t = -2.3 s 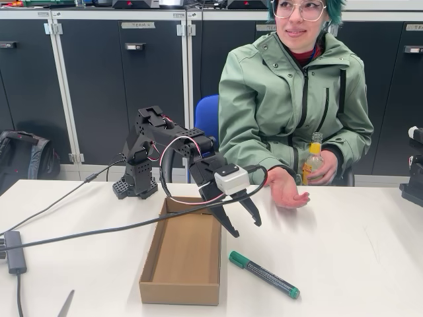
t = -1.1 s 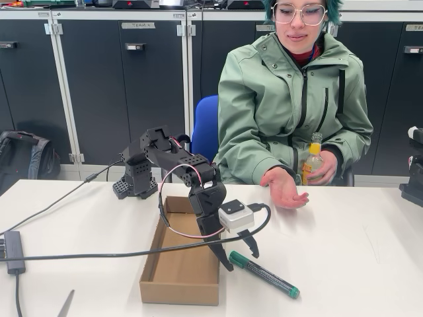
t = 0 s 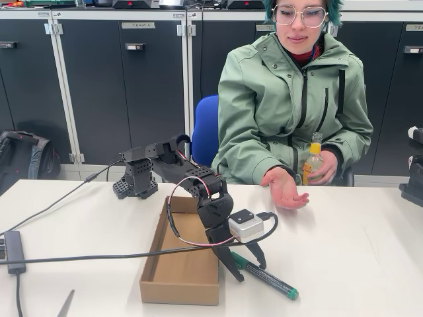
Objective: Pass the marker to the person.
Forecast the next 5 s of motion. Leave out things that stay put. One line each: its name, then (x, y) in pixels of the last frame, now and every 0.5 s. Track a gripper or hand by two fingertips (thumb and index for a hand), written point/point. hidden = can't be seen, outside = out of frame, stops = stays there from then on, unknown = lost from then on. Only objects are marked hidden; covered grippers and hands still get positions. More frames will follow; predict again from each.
green marker: (264, 275) (259, 277) (255, 279) (247, 272) (245, 202) (265, 102) (279, 79) hidden hidden hidden hidden
glass bottle with yellow label: (313, 165) (313, 165) (313, 165) (313, 165) (313, 165) (313, 165) (313, 165) (313, 165) (313, 165) (317, 165) (325, 165)
hand on the left: (261, 184)/(298, 205) (262, 184)/(299, 206) (263, 184)/(300, 206) (263, 184)/(300, 206) (257, 182)/(291, 202) (245, 159)/(276, 177) (261, 139)/(290, 156) (307, 156)/(330, 171) (354, 172)/(370, 186) (365, 171)/(374, 183) (353, 157)/(355, 168)
hand on the right: (314, 157)/(307, 177) (314, 157)/(307, 177) (314, 157)/(307, 177) (314, 157)/(307, 177) (314, 157)/(307, 177) (314, 157)/(307, 177) (314, 157)/(307, 177) (314, 157)/(308, 176) (315, 157)/(309, 176) (320, 158)/(313, 176) (329, 160)/(319, 177)
gripper: (247, 281)/(269, 268) (234, 277)/(256, 266) (234, 273)/(255, 264) (233, 274)/(240, 271) (236, 220)/(243, 216) (262, 117)/(267, 111) (266, 88)/(269, 82) (261, 100)/(264, 95) (262, 100)/(275, 76) stops

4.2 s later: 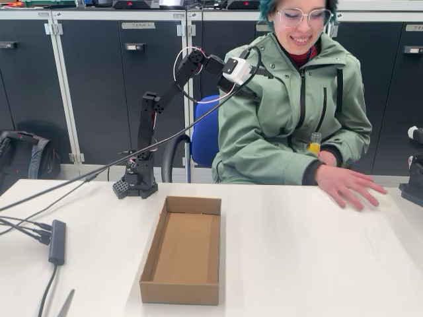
green marker: hidden hidden hidden hidden hidden hidden hidden hidden hidden (293, 157) (261, 161)
glass bottle with yellow label: (313, 165) (321, 165) (329, 165) (336, 171) (328, 184) hidden hidden hidden hidden (200, 173) (176, 192)
hand on the left: (372, 179)/(386, 192) (360, 165)/(367, 177) (348, 152)/(348, 162) (357, 149)/(353, 156) (343, 163)/(348, 172) (326, 175)/(333, 183) outside outside outside (207, 146)/(209, 154) (181, 180)/(170, 185)
hand on the right: (315, 157)/(309, 176) (324, 159)/(316, 177) (332, 161)/(322, 178) outside outside outside outside outside outside (301, 152)/(297, 161) (268, 157)/(265, 167)

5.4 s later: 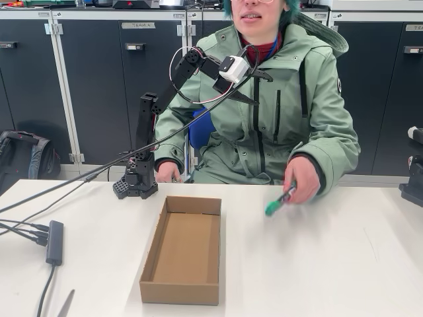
green marker: (282, 199) (249, 252) (236, 273) stops
hand on the left: (180, 180)/(169, 186) outside outside outside outside (121, 179)/(110, 183) (255, 178)/(252, 184) (262, 165)/(262, 172) (281, 163)/(283, 170) (307, 171)/(308, 179) (317, 167)/(315, 179)
hand on the right: (286, 190)/(290, 201) (260, 192)/(263, 203) (244, 183)/(251, 190) (247, 184)/(247, 192) (247, 184)/(247, 192) (249, 184)/(248, 191) (254, 180)/(252, 188) (272, 101)/(268, 105) (303, 50)/(306, 46) (335, 47)/(350, 32) (340, 48)/(354, 34)

